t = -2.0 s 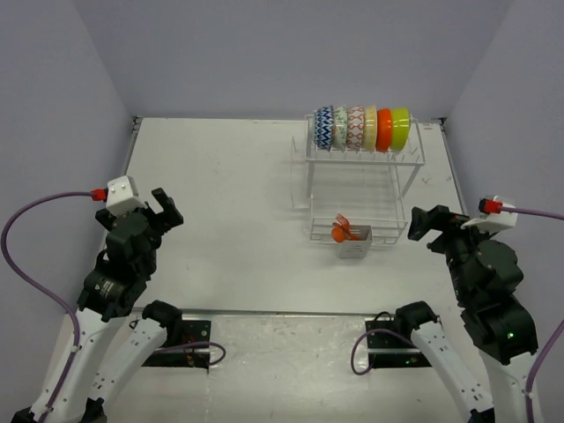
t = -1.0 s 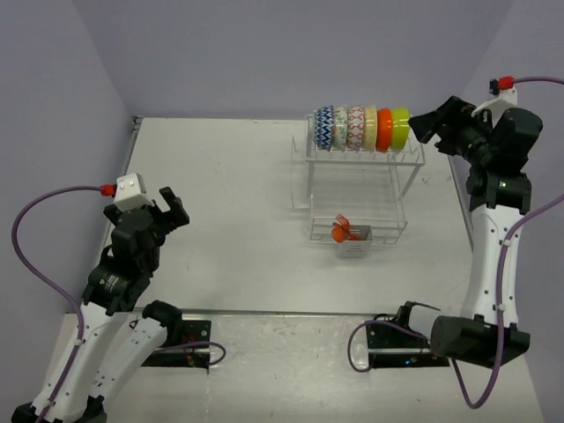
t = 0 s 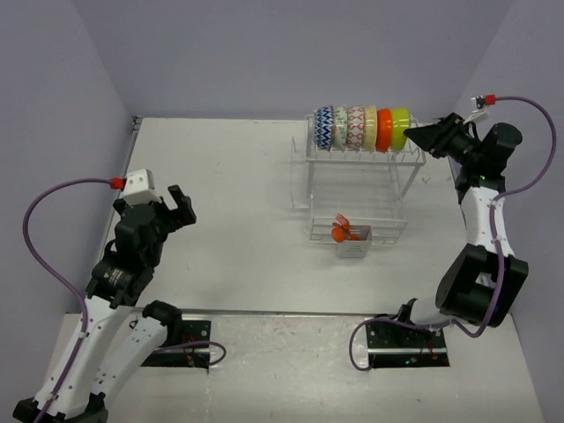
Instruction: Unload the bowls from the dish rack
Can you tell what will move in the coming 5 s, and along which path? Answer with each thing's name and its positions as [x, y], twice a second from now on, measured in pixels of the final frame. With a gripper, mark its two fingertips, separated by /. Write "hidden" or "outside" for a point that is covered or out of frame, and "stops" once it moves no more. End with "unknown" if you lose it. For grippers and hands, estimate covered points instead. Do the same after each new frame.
lime green bowl: [397, 129] [397, 129] [397, 130] [399, 129] [402, 128] [409, 123] [411, 122] [382, 131] [325, 152] [300, 178] [291, 177]
robot's left gripper: [153, 205]/[188, 197] [155, 204]/[189, 197] [156, 204]/[190, 197] [156, 204]/[191, 197] [157, 204]/[192, 197] [157, 204]/[192, 197] [157, 204]/[192, 197] [157, 204]/[192, 197] [165, 130]/[200, 129] [230, 127]/[257, 128] [257, 155]/[285, 160]
robot's right gripper: [406, 130]/[411, 133] [403, 128]/[405, 129] [403, 128]/[403, 128] [405, 124]/[405, 125] [410, 122]/[409, 122] [419, 118]/[419, 118] [422, 116]/[422, 117] [418, 120]/[417, 120] [333, 165]/[334, 164] [293, 193]/[294, 192] [283, 193]/[284, 192]

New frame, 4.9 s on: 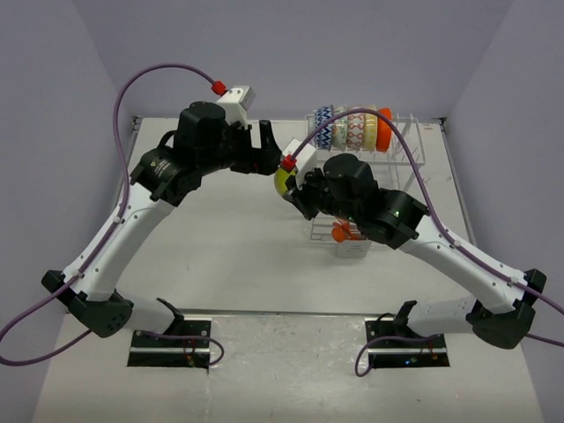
lime green bowl: [292, 178] [288, 172] [285, 167] [235, 164] [192, 163] [193, 172] stops
robot's left gripper: [256, 153]/[286, 158] [268, 162]/[280, 165] [273, 165]/[274, 165] [212, 156]/[213, 156] [179, 175]/[179, 175] [167, 185]/[185, 170] [156, 158]/[184, 144] [162, 201]/[195, 198] [167, 203]/[199, 200] stops
robot's right gripper: [284, 194]/[285, 193] [278, 187]/[279, 186] [270, 187]/[271, 186] [278, 202]/[306, 173] [344, 233]/[372, 214] [346, 227]/[377, 215] [377, 149]/[407, 150] [390, 136]/[411, 139] [394, 132]/[402, 133] [391, 130]/[396, 131] [384, 130]/[386, 130]

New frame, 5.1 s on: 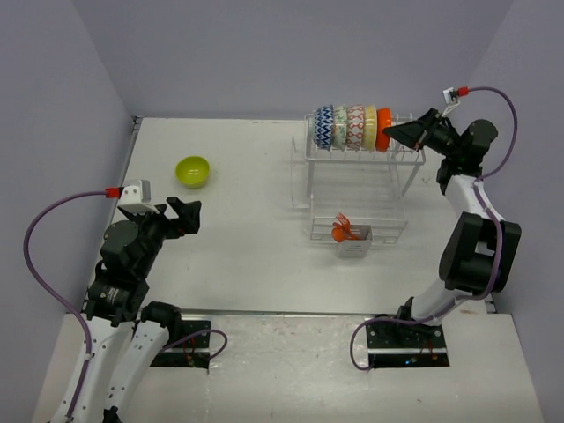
orange bowl: [381, 130] [381, 130] [383, 127] [394, 120] [373, 128] [309, 165] [273, 203] [265, 201] [256, 193] [246, 189] [193, 158]
robot's left gripper: [166, 203]/[199, 201] [166, 203]/[199, 201] [166, 203]/[199, 201] [166, 203]/[198, 201] [159, 204]/[192, 198] [144, 122]/[183, 117] [200, 166]/[231, 170] [220, 182]/[247, 186] [241, 192]/[248, 193] [231, 188]/[233, 188] [179, 166]/[181, 165]
robot's right gripper: [384, 130]/[385, 130] [383, 129]/[383, 129] [386, 126]/[386, 126] [398, 121]/[398, 121] [394, 127]/[394, 127] [298, 180]/[298, 180] [258, 222]/[259, 221] [252, 223]/[252, 222] [238, 213]/[238, 212] [226, 226]/[243, 193] [269, 231]/[295, 200]

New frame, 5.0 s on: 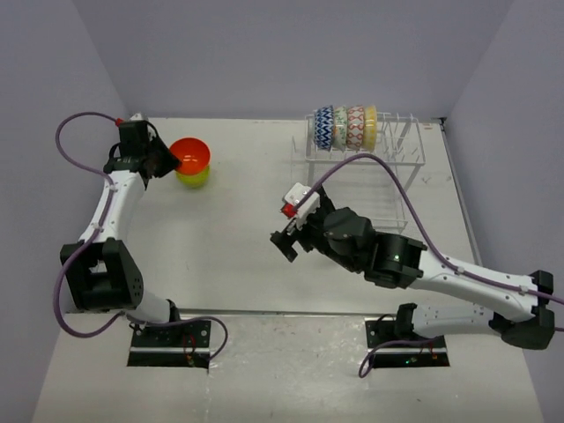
orange bowl: [189, 156] [190, 156] [189, 157] [190, 160] [191, 162] [193, 164] [194, 167] stops
robot's left gripper: [178, 164]/[179, 162] [181, 163]/[182, 162] [179, 164]/[180, 163] [179, 167]/[180, 166] [179, 169]/[181, 168] [180, 170]/[183, 168] [178, 172]/[185, 166] [180, 168]/[181, 167] [160, 170]/[183, 154] [132, 191]/[164, 177] [150, 205]/[182, 196]
robot's right gripper: [272, 232]/[297, 201] [293, 249]/[318, 218] [293, 252]/[316, 222] [294, 254]/[317, 223] [295, 254]/[318, 223] [296, 254]/[319, 223] [296, 254]/[319, 223] [295, 254]/[319, 224] [303, 237]/[329, 213] [383, 123]/[417, 129] [377, 128]/[390, 131]

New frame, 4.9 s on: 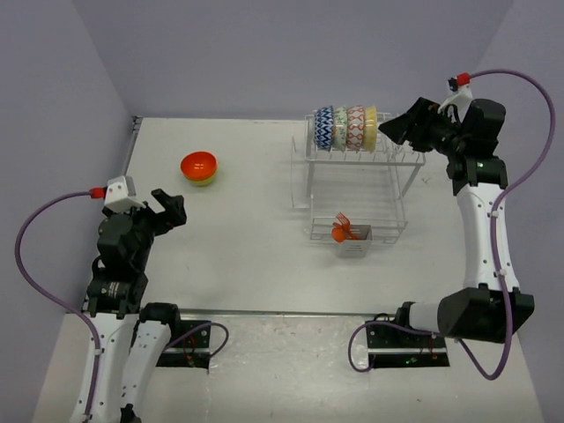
yellow patterned bowl: [367, 129] [367, 129] [367, 128] [367, 128] [370, 126] [376, 119] [357, 125] [292, 162] [251, 211] stops
robot's left gripper: [148, 205]/[180, 196] [153, 205]/[184, 196] [154, 204]/[186, 197] [154, 204]/[186, 197] [154, 204]/[186, 197] [155, 204]/[187, 197] [156, 204]/[188, 197] [132, 201]/[165, 187] [102, 229]/[132, 203] [104, 229]/[133, 203] [107, 226]/[137, 202]
robot's right gripper: [381, 126]/[399, 130] [373, 129]/[380, 130] [369, 125]/[371, 126] [367, 126]/[368, 126] [370, 125]/[370, 125] [381, 117]/[381, 117] [365, 124]/[365, 124] [287, 183]/[288, 182] [238, 238]/[238, 237] [241, 225]/[242, 223] [239, 227]/[251, 197]

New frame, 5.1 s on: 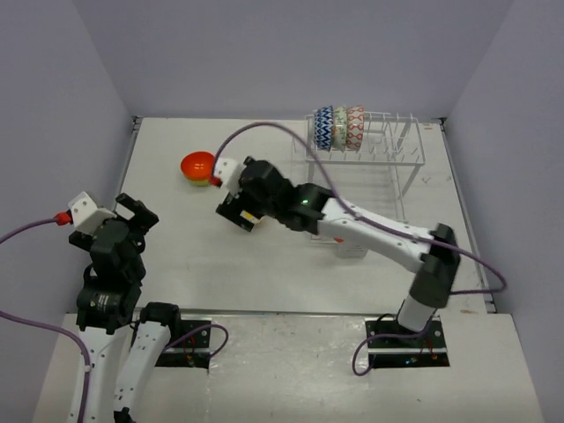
red-and-white patterned bowl with blue interior: [352, 129] [352, 129] [352, 129] [352, 129] [353, 129] [354, 129] [361, 123] [370, 115] [316, 151] [274, 201] [261, 222]
robot's left gripper: [108, 225]/[139, 201] [149, 210]/[181, 198] [153, 207]/[185, 197] [154, 206]/[187, 197] [156, 206]/[188, 198] [157, 206]/[189, 198] [157, 206]/[189, 198] [156, 206]/[188, 197] [132, 212]/[164, 196] [122, 220]/[153, 200] [121, 220]/[152, 200]
robot's right gripper: [238, 211]/[256, 180] [387, 110]/[413, 106] [365, 128]/[372, 129] [360, 127]/[364, 127] [352, 129]/[353, 129] [353, 129]/[353, 129] [360, 125]/[360, 125] [373, 117]/[373, 117] [299, 163]/[299, 162] [263, 230]/[263, 229] [252, 242]/[253, 240]

